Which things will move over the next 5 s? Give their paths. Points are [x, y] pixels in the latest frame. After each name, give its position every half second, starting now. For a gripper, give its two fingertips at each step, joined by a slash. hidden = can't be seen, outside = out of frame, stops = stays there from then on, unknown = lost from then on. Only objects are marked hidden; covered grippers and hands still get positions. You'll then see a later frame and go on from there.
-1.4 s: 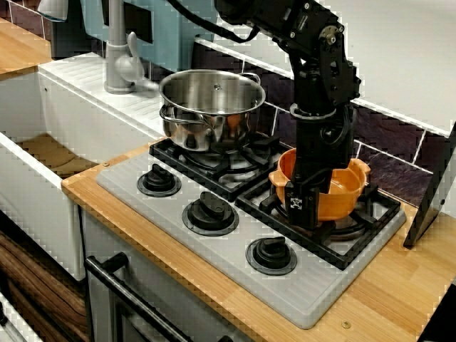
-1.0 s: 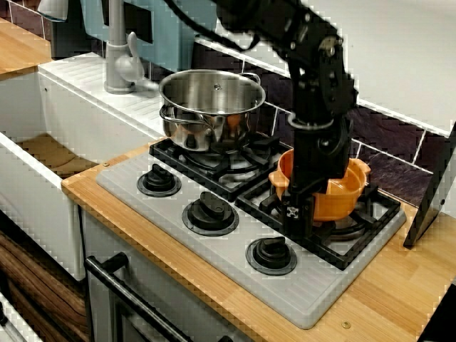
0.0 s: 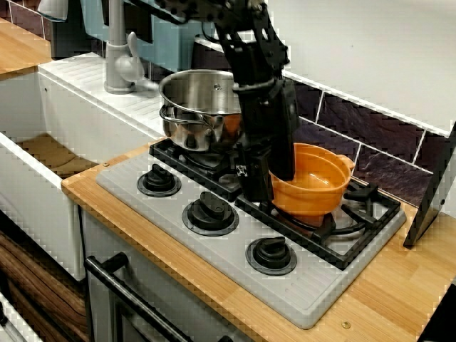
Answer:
orange pot: [307, 180] [305, 180] [303, 180] [300, 180] [299, 180] [299, 181] [291, 179] [269, 173] [254, 167] [248, 161] [289, 155]
black robot gripper: [261, 199]/[286, 177] [268, 178]/[290, 160] [275, 157]/[295, 142] [282, 137]/[300, 125] [304, 161]/[319, 144] [325, 186]/[338, 167] [315, 176]/[325, 166] [295, 165]/[303, 156] [280, 155]/[287, 148] [273, 150]/[281, 143] [309, 147]/[316, 140]

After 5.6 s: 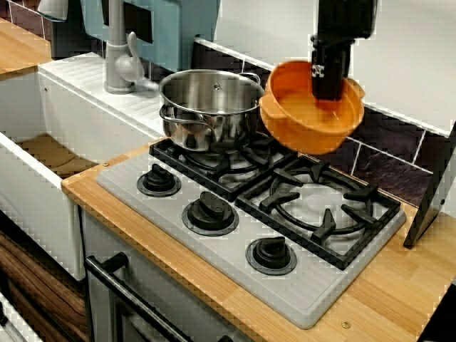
orange pot: [312, 108] [290, 82] [260, 46] [246, 37] [243, 45] [240, 54] [250, 79] [264, 98] [285, 126] [289, 161] [283, 171]
black robot gripper: [328, 98]/[334, 90] [304, 72]/[311, 64] [273, 33]/[279, 26] [257, 22]/[263, 15] [253, 30]/[258, 22] [249, 37]/[254, 30] [259, 65]/[264, 58] [274, 86]/[279, 79] [296, 115]/[301, 108] [302, 149]/[307, 142] [296, 161]/[301, 153]

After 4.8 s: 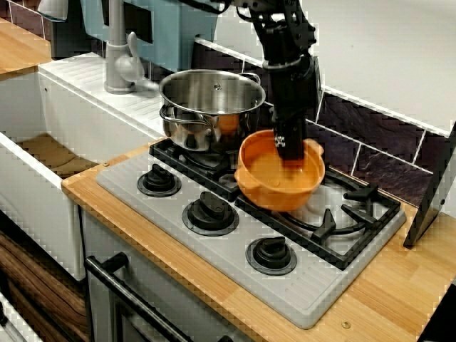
orange pot: [279, 171] [288, 172] [297, 173] [305, 174] [303, 177] [297, 180] [291, 186] [291, 186] [279, 188] [275, 178] [285, 156]
black robot gripper: [292, 158]/[297, 150] [301, 166]/[308, 157] [310, 173]/[318, 163] [319, 181]/[329, 170] [308, 180]/[322, 165] [293, 178]/[311, 158] [283, 172]/[304, 152] [280, 175]/[301, 152] [286, 174]/[297, 160] [293, 163]/[299, 154] [303, 142]/[307, 134]

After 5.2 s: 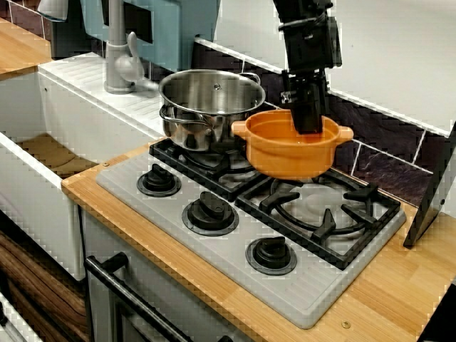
orange pot: [292, 144] [303, 154] [306, 171] [305, 180] [304, 184] [301, 185] [297, 188] [294, 190] [294, 190] [294, 193] [294, 196]
black robot gripper: [309, 132]/[313, 124] [319, 141]/[323, 133] [320, 158]/[324, 150] [315, 169]/[325, 154] [310, 178]/[324, 155] [308, 176]/[314, 154] [302, 171]/[297, 150] [295, 168]/[282, 148] [287, 176]/[272, 152] [285, 173]/[277, 157] [284, 170]/[281, 162]

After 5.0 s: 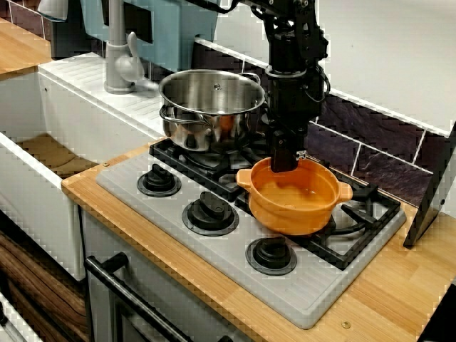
orange pot: [294, 196] [294, 185] [296, 137] [303, 144] [311, 159] [313, 173] [310, 179] [313, 187] [319, 195] stops
black robot gripper: [284, 170]/[281, 162] [284, 159]/[282, 151] [284, 112]/[282, 104] [291, 119]/[289, 111] [299, 134]/[297, 126] [298, 149]/[291, 139] [290, 159]/[277, 143] [300, 165]/[284, 146] [321, 168]/[305, 148] [329, 178]/[315, 156] [333, 193]/[320, 168]

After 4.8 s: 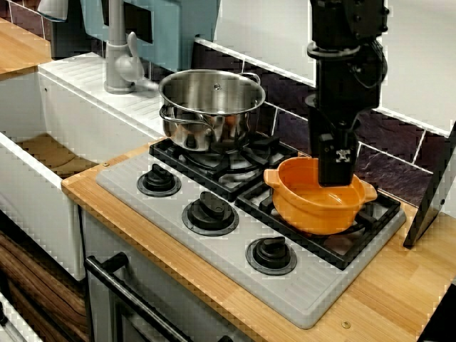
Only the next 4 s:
orange pot: [319, 195] [319, 195] [319, 195] [319, 195] [320, 194] [319, 188] [314, 165] [311, 144] [309, 123]
black robot gripper: [334, 185]/[321, 161] [331, 205]/[319, 178] [327, 226]/[317, 196] [328, 230]/[322, 200] [328, 229]/[326, 205] [324, 217]/[324, 202] [319, 189]/[319, 175] [316, 169]/[315, 154] [312, 148]/[312, 134]

